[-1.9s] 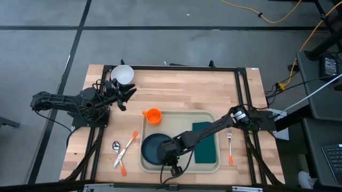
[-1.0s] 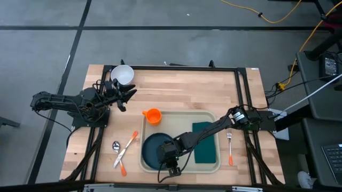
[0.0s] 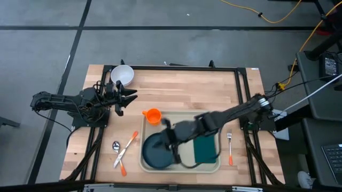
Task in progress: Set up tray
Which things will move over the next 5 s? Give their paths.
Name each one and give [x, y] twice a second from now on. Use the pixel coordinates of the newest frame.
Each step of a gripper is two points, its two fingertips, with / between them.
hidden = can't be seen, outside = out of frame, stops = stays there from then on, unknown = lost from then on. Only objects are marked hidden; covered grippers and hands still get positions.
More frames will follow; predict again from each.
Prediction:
robot's left gripper: [138, 91]/[138, 96] [135, 94]/[135, 97] [128, 95]/[128, 95] [126, 95]/[126, 95] [127, 92]/[127, 92] [127, 90]/[127, 90] [127, 89]/[127, 89] [127, 87]/[127, 87] [124, 83]/[124, 83] [123, 79]/[124, 79] [124, 74]/[128, 78]
robot's right gripper: [154, 148]/[154, 147] [169, 103]/[169, 103] [182, 89]/[182, 89] [200, 80]/[200, 80] [202, 94]/[202, 94] [209, 92]/[209, 92] [213, 92]/[213, 92] [214, 94]/[214, 94] stops

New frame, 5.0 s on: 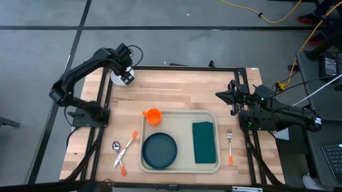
white bowl: [122, 75] [122, 75] [122, 75] [120, 74] [120, 73] [135, 84] [150, 118] [155, 138] [159, 145] [159, 145] [158, 148]
robot's left gripper: [124, 74]/[128, 78] [125, 78]/[130, 84] [127, 81]/[131, 85] [128, 82]/[128, 82] [126, 81]/[126, 81] [140, 97]/[140, 97] [148, 133]/[148, 133] [149, 155]/[149, 155] [154, 157]/[154, 157] [154, 158]/[154, 158] [153, 162]/[153, 162]

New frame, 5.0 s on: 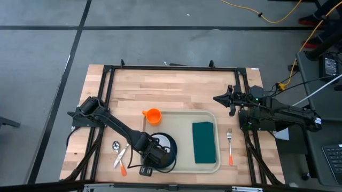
robot's left gripper: [153, 162]/[153, 162] [155, 163]/[154, 165] [152, 159]/[152, 163] [142, 145]/[143, 150] [132, 138]/[138, 146] [125, 135]/[133, 141] [123, 140]/[131, 144] [122, 148]/[129, 152] [124, 151]/[131, 156] [124, 150]/[130, 155] [124, 147]/[130, 152]

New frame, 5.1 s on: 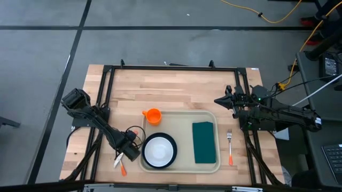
knife with orange handle: [125, 150] [126, 150] [127, 151] [125, 148] [126, 141] [143, 130] [160, 120] [171, 111] [177, 103] [181, 97] [181, 95]
robot's left gripper: [123, 147]/[129, 152] [124, 150]/[128, 153] [125, 151]/[126, 152] [123, 149]/[123, 149] [123, 142]/[124, 143] [139, 131]/[139, 131] [160, 121]/[160, 122] [175, 114]/[174, 115] [184, 113]/[183, 113] [181, 97]/[181, 98] [187, 92]/[187, 93]
robot's right gripper: [214, 101]/[214, 101] [214, 101]/[214, 101] [214, 101]/[214, 101] [214, 101]/[214, 101] [214, 101]/[214, 101] [215, 100]/[215, 100] [215, 99]/[215, 99] [215, 99]/[215, 99] [216, 100]/[216, 99] [217, 89]/[217, 89] [208, 85]/[207, 78]

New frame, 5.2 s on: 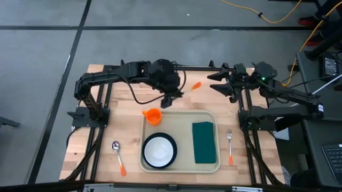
knife with orange handle: [181, 94] [172, 97] [169, 92] [166, 88] [166, 88] [167, 89] [167, 89] [167, 89] [167, 90] [166, 91] [165, 93]
robot's left gripper: [182, 94]/[181, 95] [171, 98]/[171, 99] [176, 91]/[176, 92] [166, 87]/[166, 88] [163, 89]/[164, 90] stops
robot's right gripper: [210, 85]/[207, 77] [208, 92]/[206, 85] [206, 89]/[205, 82] [194, 90]/[196, 88] [185, 86]/[188, 85] [185, 87]/[188, 85] [184, 88]/[187, 86] [184, 86]/[186, 85] [184, 87]/[186, 86] [185, 87]/[186, 86] [185, 90]/[186, 89]

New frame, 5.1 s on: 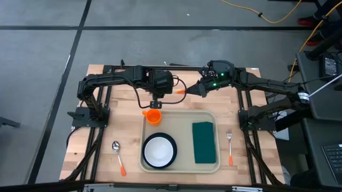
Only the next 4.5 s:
knife with orange handle: [165, 93] [162, 105] [169, 109] [173, 109] [173, 109] [174, 108] [175, 108] [181, 108] [188, 109] [196, 109]
robot's left gripper: [164, 92]/[164, 94] [156, 107]/[155, 107] [172, 106]/[171, 106] [173, 107]/[172, 107] [173, 106]/[172, 107] [175, 105]/[175, 106] [176, 106]/[175, 106] [175, 106]/[174, 107] [161, 101]/[157, 106] [159, 99]/[156, 103]
robot's right gripper: [185, 91]/[186, 90] [188, 92]/[188, 91] [181, 94]/[183, 95] [173, 93]/[174, 94] [171, 93]/[173, 93] [170, 95]/[171, 96] [170, 97]/[171, 97] [171, 97]/[172, 97] [177, 97]/[177, 97] [193, 93]/[193, 93]

